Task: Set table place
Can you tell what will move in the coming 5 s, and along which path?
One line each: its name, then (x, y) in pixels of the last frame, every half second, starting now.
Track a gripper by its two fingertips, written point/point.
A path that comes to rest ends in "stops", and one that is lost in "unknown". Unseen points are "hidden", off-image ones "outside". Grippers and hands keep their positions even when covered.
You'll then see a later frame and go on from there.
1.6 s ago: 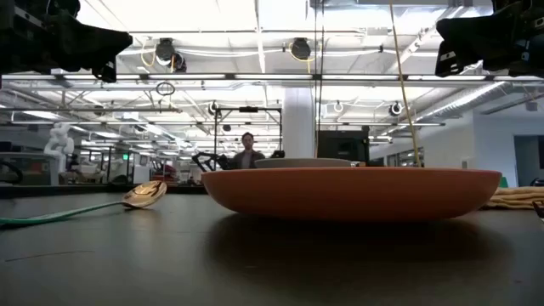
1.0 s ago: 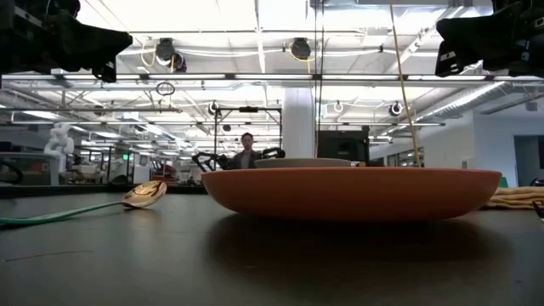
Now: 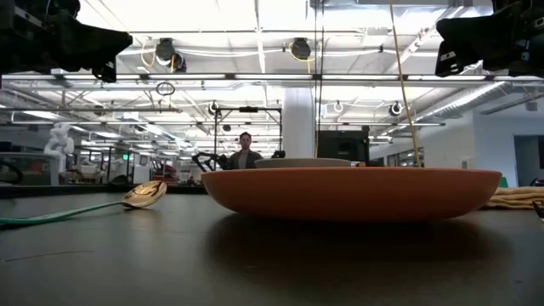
left gripper: (129, 37)/(131, 42) (129, 37)/(131, 42) (129, 37)/(131, 42) (129, 37)/(131, 42) (129, 37)/(131, 42) (129, 37)/(131, 42) (129, 37)/(131, 42) (129, 37)/(131, 42) (129, 28)/(130, 34) (128, 19)/(130, 25) (128, 20)/(130, 26)
right gripper: (439, 22)/(437, 27) (439, 22)/(437, 27) (439, 22)/(437, 27) (439, 22)/(437, 27) (439, 22)/(437, 27) (439, 22)/(437, 27) (439, 22)/(437, 27) (439, 22)/(437, 27) (439, 22)/(437, 27) (439, 19)/(436, 24) (412, 34)/(410, 39)

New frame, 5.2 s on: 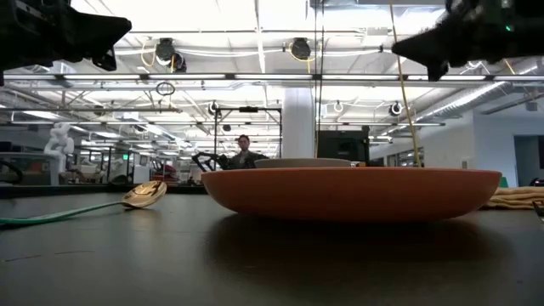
left gripper: (128, 21)/(130, 27) (127, 15)/(129, 21) (126, 9)/(128, 15) (125, 7)/(128, 12) (126, 8)/(128, 14) (126, 9)/(129, 15) (127, 9)/(129, 15) (127, 9)/(129, 15) (127, 9)/(129, 15) (127, 11)/(130, 17) (128, 14)/(130, 20)
right gripper: (394, 46)/(393, 50) (369, 61)/(369, 66) (344, 77)/(345, 81) (328, 89)/(330, 93) (326, 95)/(329, 99) (328, 113)/(331, 116) (331, 134)/(334, 137) (329, 141)/(333, 144) (324, 139)/(331, 144) (324, 159)/(328, 162) (324, 173)/(328, 174)

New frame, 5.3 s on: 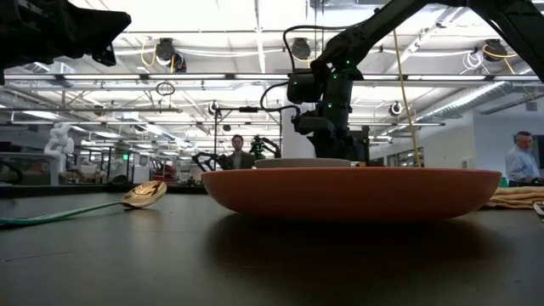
white bowl: (303, 178) (303, 178) (321, 166) (315, 155) (328, 112) (339, 80) (339, 74) (331, 85) (331, 87) (332, 97) (328, 119)
right gripper: (324, 173)/(328, 174) (325, 172)/(327, 173) (332, 152)/(334, 151) (327, 141)/(330, 143) (326, 104)/(328, 106) (331, 74)/(333, 77) (328, 69)/(330, 71) (320, 78)/(322, 80) (319, 77)/(321, 80) (320, 85)/(321, 88) (317, 105)/(319, 107)

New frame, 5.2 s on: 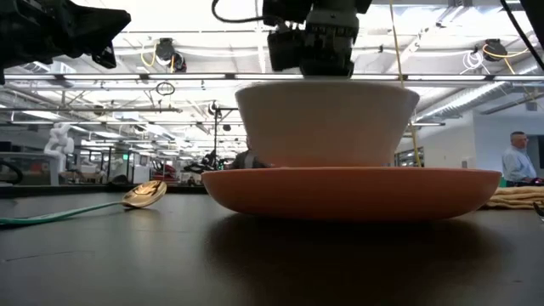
white bowl: (326, 128) (330, 135) (342, 158) (343, 159) (346, 161) (345, 159) (343, 157) (341, 160) stops
left gripper: (127, 13)/(129, 19) (127, 13)/(129, 19) (127, 13)/(129, 19) (127, 14)/(130, 20) (128, 16)/(130, 22) (128, 17)/(130, 23) (128, 17)/(130, 23) (128, 18)/(130, 24) (128, 20)/(131, 26) (128, 20)/(131, 26) (129, 26)/(132, 32)
right gripper: (316, 112)/(318, 115) (316, 118)/(318, 120) (319, 138)/(320, 140) (320, 138)/(317, 140) (325, 145)/(316, 148) (330, 156)/(321, 158) (332, 157)/(322, 160) (334, 156)/(322, 159) (331, 135)/(317, 136) (327, 85)/(312, 88) (313, 30)/(308, 35)

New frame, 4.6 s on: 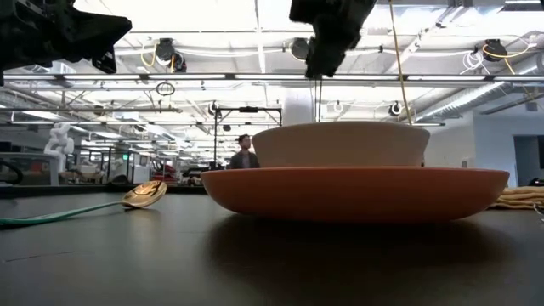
left gripper: (128, 20)/(131, 26) (129, 27)/(132, 33) (133, 31)/(134, 37) (138, 42)/(139, 47) (138, 42)/(139, 47) (138, 42)/(139, 47) (138, 42)/(139, 47) (141, 40)/(143, 45) (146, 38)/(148, 44) (150, 36)/(152, 42) (143, 17)/(149, 25)
right gripper: (326, 75)/(311, 78) (309, 19)/(308, 24) (341, 39)/(340, 44) (360, 78)/(359, 82) (362, 72)/(360, 77) (362, 71)/(360, 76) (362, 71)/(360, 76) (362, 69)/(360, 74) (361, 66)/(359, 71) stops

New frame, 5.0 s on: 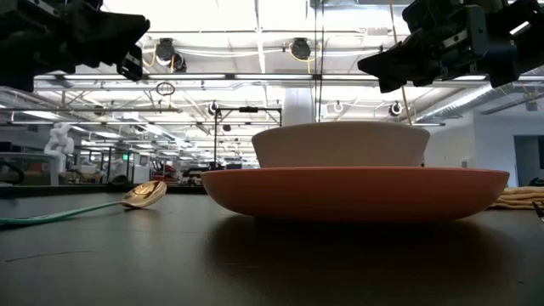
left gripper: (143, 17)/(149, 25) (148, 0)/(158, 3) (153, 0)/(165, 0) (161, 0)/(173, 0) (167, 0)/(180, 0) stops
right gripper: (360, 62)/(359, 67) (360, 62)/(359, 67) (360, 62)/(359, 67) (361, 61)/(360, 66) (363, 59)/(361, 64) (366, 55)/(365, 60) (373, 49)/(371, 54) (389, 30)/(387, 35) (405, 6)/(403, 9) (416, 0)/(413, 1) (440, 0)/(435, 0)

